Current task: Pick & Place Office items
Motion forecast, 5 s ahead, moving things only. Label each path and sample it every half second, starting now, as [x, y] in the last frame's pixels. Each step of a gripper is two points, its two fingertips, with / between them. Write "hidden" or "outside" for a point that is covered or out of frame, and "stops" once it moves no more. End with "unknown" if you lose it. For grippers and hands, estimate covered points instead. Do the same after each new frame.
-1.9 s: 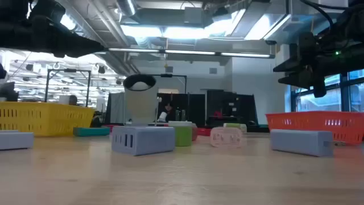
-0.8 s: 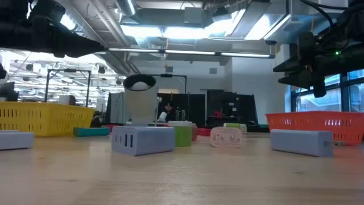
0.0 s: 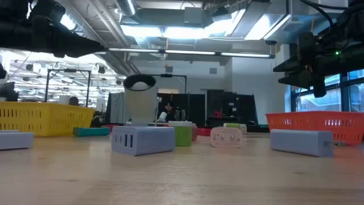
robot's left gripper: [104, 48]/[100, 46] [104, 48]/[100, 46] [104, 48]/[100, 46] [104, 49]/[100, 45] [104, 43]/[101, 38] [104, 46]/[102, 39] [104, 47]/[104, 37] [111, 52]/[113, 43] [114, 64]/[119, 57] stops
robot's right gripper: [273, 71]/[278, 81] [273, 71]/[278, 81] [273, 71]/[278, 81] [273, 71]/[278, 81] [273, 71]/[278, 81] [273, 71]/[279, 81] [272, 61]/[277, 72] [265, 50]/[272, 60] [250, 74]/[262, 78] [239, 98]/[251, 99] [232, 112]/[244, 113]

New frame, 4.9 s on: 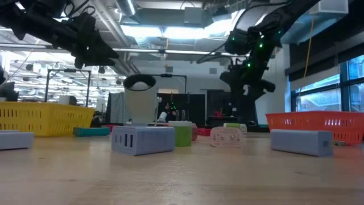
small pale pink eraser: [243, 129] [243, 129] [243, 129] [243, 129] [244, 127] [242, 109] [254, 67] [278, 49] [293, 65] [297, 95] [301, 108]
robot's left gripper: [115, 63]/[119, 57] [115, 63]/[119, 57] [115, 63]/[119, 56] [115, 63]/[119, 56] [115, 63]/[119, 56] [117, 52]/[120, 44] [114, 34]/[114, 24] [113, 27]/[112, 16] [113, 24]/[109, 12] [116, 31]/[112, 19] [116, 33]/[113, 21]
robot's right gripper: [232, 108]/[244, 109] [230, 121]/[242, 121] [232, 122]/[244, 122] [231, 132]/[241, 132] [234, 132]/[240, 131] [233, 114]/[239, 114] [242, 59]/[247, 62] [269, 42]/[273, 47] [280, 64]/[284, 70] [284, 100]/[290, 104] [287, 116]/[294, 117]

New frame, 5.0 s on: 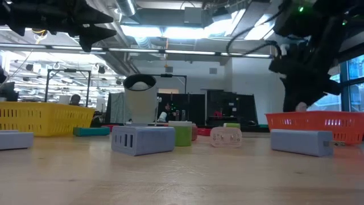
robot's left gripper: [116, 33]/[113, 21] [116, 33]/[113, 21] [116, 34]/[113, 22] [116, 36]/[113, 24] [118, 44]/[119, 34] [122, 25]/[122, 12] [121, 25]/[121, 12] [121, 28]/[121, 14] [121, 27]/[120, 12] [121, 28]/[120, 14] [121, 30]/[120, 16]
robot's right gripper: [287, 116]/[294, 117] [288, 126]/[296, 127] [280, 125]/[292, 126] [273, 108]/[283, 109] [253, 66]/[262, 72] [231, 69]/[241, 76] [211, 90]/[222, 95] [201, 96]/[213, 98] [200, 114]/[213, 116] [199, 128]/[214, 129] [198, 136]/[211, 136]

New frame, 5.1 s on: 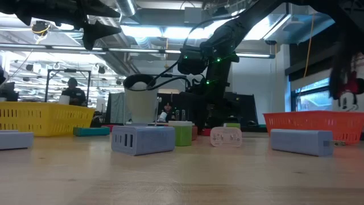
flat red rectangular item: [208, 132] [208, 132] [210, 124] [213, 96] [207, 51] [200, 43] [192, 46] [185, 42] [183, 41] [182, 40] [183, 38]
robot's left gripper: [121, 30]/[120, 16] [121, 30]/[120, 16] [120, 32]/[120, 18] [121, 35]/[122, 20] [142, 35]/[142, 18] [165, 43]/[166, 23] [176, 52]/[178, 32] [180, 49]/[182, 29] [180, 46]/[181, 31] [180, 44]/[181, 34] [180, 42]/[181, 34]
robot's right gripper: [199, 136]/[211, 136] [201, 137]/[209, 136] [205, 125]/[212, 125] [209, 94]/[215, 94] [203, 48]/[208, 48] [196, 46]/[202, 46] [187, 46]/[193, 47] [181, 42]/[187, 44] [180, 42]/[186, 44] [179, 42]/[186, 45] [175, 39]/[187, 45]

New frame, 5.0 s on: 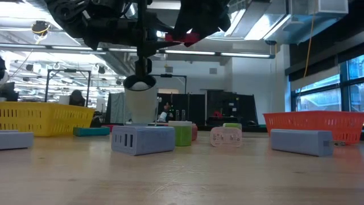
flat red rectangular item: [183, 38] [181, 39] hidden hidden [104, 40] [67, 68] [60, 89] [59, 102] hidden hidden hidden
robot's left gripper: [180, 42]/[181, 34] [180, 44]/[180, 38] [168, 10]/[167, 4] [135, 1]/outside [103, 42]/[104, 38] [67, 70]/[69, 67] [60, 89]/[63, 87] [63, 101]/[65, 101] [60, 105]/[65, 104] [66, 102]/[73, 100] [95, 88]/[106, 84]
robot's right gripper: [175, 39]/[187, 45] [176, 37]/[187, 42] [188, 11]/[198, 18] outside [255, 5]/[261, 16] [260, 32]/[265, 45] [254, 40]/[260, 52] stops

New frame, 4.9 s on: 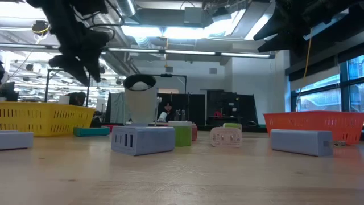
robot's left gripper: [91, 86]/[101, 82] [103, 102]/[116, 97] [117, 100]/[128, 95] [116, 93]/[128, 88] [122, 89]/[133, 84] [117, 80]/[128, 76] [106, 86]/[117, 83] [106, 99]/[118, 98] [106, 114]/[119, 114] [106, 121]/[119, 121] [105, 123]/[118, 123]
robot's right gripper: [254, 40]/[258, 51] [255, 40]/[258, 50] [254, 39]/[258, 50] [255, 40]/[258, 50] [246, 43]/[251, 53] [216, 40]/[223, 50] [187, 45]/[196, 51] [185, 53]/[193, 59] [189, 42]/[197, 48] [211, 32]/[216, 40] [214, 37]/[220, 45]

